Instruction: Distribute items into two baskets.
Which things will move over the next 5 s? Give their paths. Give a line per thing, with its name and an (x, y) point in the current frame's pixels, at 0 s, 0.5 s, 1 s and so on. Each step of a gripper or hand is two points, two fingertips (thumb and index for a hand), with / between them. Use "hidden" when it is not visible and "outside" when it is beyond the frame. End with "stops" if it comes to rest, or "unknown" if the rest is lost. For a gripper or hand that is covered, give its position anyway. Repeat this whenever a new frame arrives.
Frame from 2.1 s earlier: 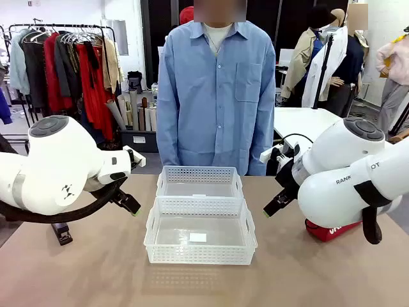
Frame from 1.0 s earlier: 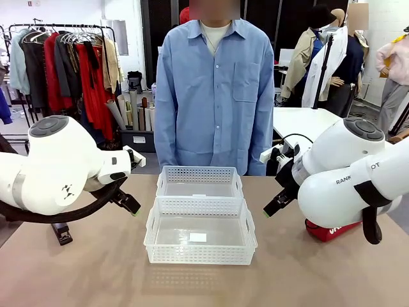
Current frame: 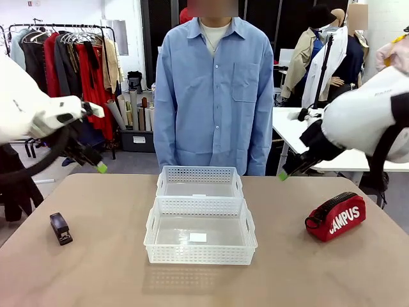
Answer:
hand on the right: outside outside outside outside (297, 147)/(323, 152) (296, 163)/(323, 171) (293, 170)/(320, 179) (289, 167)/(316, 175) (289, 167)/(317, 175) (292, 168)/(319, 177) (293, 170)/(320, 179)
robot's left gripper: (101, 169)/(83, 162) (66, 150)/(51, 146) (38, 144)/(25, 139) (26, 134)/(15, 131) (25, 127)/(15, 125) stops
robot's right gripper: (301, 170)/(282, 175) (336, 155)/(320, 153) (372, 150)/(357, 144) (384, 142)/(371, 134) (389, 141)/(376, 132) stops

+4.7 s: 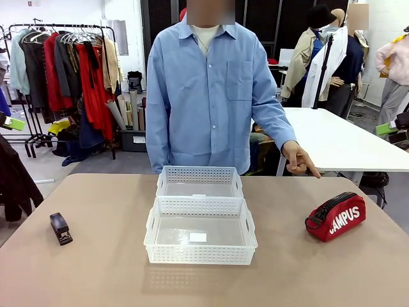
robot's right gripper: (389, 141)/(377, 131) (387, 141)/(376, 131) (362, 155)/(361, 153) (356, 168)/(366, 176) (352, 172)/(370, 188) (344, 178)/(364, 195) (341, 186)/(362, 202) (335, 196)/(356, 211) (333, 207)/(356, 221) (334, 210)/(356, 223) (338, 214)/(350, 221)

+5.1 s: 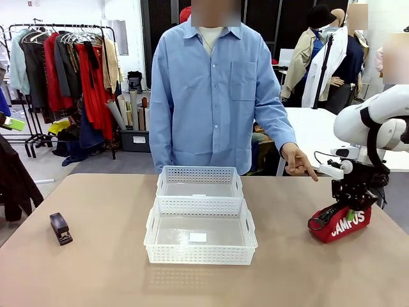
red CAMPUS pencil case: (339, 219) (341, 220) (342, 217) (339, 173) (339, 144) (342, 139) stops
hand on the left: outside outside outside outside outside outside (188, 165)/(183, 169) (202, 114)/(204, 113) (210, 120)/(211, 121) (210, 136)/(199, 143) (209, 141)/(196, 151)
hand on the right: (291, 171)/(317, 180) (265, 164)/(276, 171) (247, 171)/(252, 175) (246, 175)/(251, 180) (246, 177)/(251, 182) outside outside outside outside outside outside
robot's right gripper: (339, 215)/(349, 221) (343, 218)/(345, 219) (344, 216)/(345, 217) (338, 173)/(339, 174) (340, 136)/(341, 137) stops

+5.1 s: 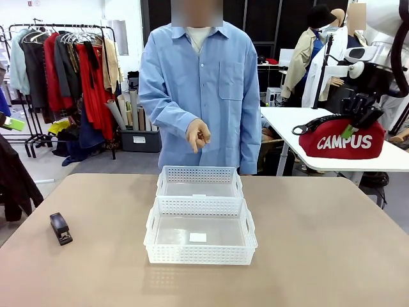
red CAMPUS pencil case: (341, 138) (331, 141) (311, 143) (296, 148) (283, 155) (271, 160) (261, 166) (301, 157) (352, 149) (357, 151) (359, 152)
hand on the left: (208, 142)/(196, 152) (208, 143)/(196, 153) (209, 145)/(197, 157) (210, 146)/(199, 157) (210, 147)/(200, 157) (215, 131)/(204, 133) (226, 92)/(213, 73) (226, 92)/(214, 70) (223, 93)/(211, 72) (224, 93)/(212, 72) (225, 95)/(215, 75)
robot's right gripper: (342, 137)/(344, 138) (332, 141)/(333, 141) (311, 142)/(312, 143) (296, 148)/(297, 149) (284, 154)/(285, 154) (271, 160)/(272, 160) (260, 167)/(260, 167) (302, 157)/(303, 157) (360, 149)/(362, 149) stops

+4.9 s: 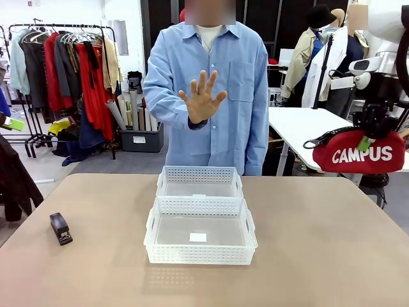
red CAMPUS pencil case: (359, 152) (359, 152) (358, 152) (358, 152) (355, 152) (340, 160) (316, 168) (289, 173) (261, 178) (235, 186) (216, 194)
hand on the left: (226, 93)/(215, 72) (221, 102)/(217, 89) (217, 118)/(214, 115) (213, 146)/(205, 154) (210, 168)/(197, 185) (208, 167)/(195, 184) (207, 168)/(195, 186) (209, 168)/(196, 185) stops
robot's right gripper: (359, 151)/(361, 151) (359, 151)/(361, 151) (359, 151)/(361, 151) (359, 151)/(361, 151) (356, 151)/(357, 152) (339, 159)/(341, 160) (314, 169)/(315, 169) (289, 173)/(289, 174) (261, 175)/(261, 176) (236, 186)/(236, 186) (217, 193)/(217, 194)

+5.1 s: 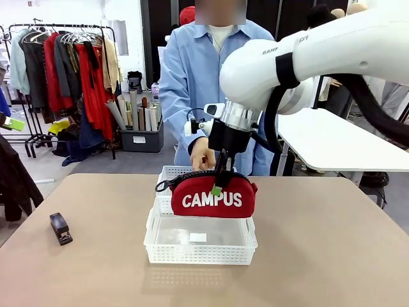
red CAMPUS pencil case: (213, 196) (212, 203) (209, 216) (206, 228) (206, 233) stops
hand on the left: (211, 168)/(197, 184) (210, 168)/(196, 185) (208, 169)/(194, 187) (207, 170)/(194, 189) (205, 171)/(192, 189) (205, 171)/(191, 189) (204, 171)/(190, 189) (207, 157)/(197, 168) (191, 167)/(186, 174) outside outside
robot's right gripper: (214, 194)/(214, 195) (212, 203)/(212, 204) (209, 213)/(209, 214) (207, 227)/(207, 228) (206, 232)/(206, 234) (206, 232)/(207, 234) (206, 231)/(206, 233) (204, 221)/(204, 231) (214, 201)/(216, 218) (218, 195)/(221, 212) (218, 196)/(220, 214)

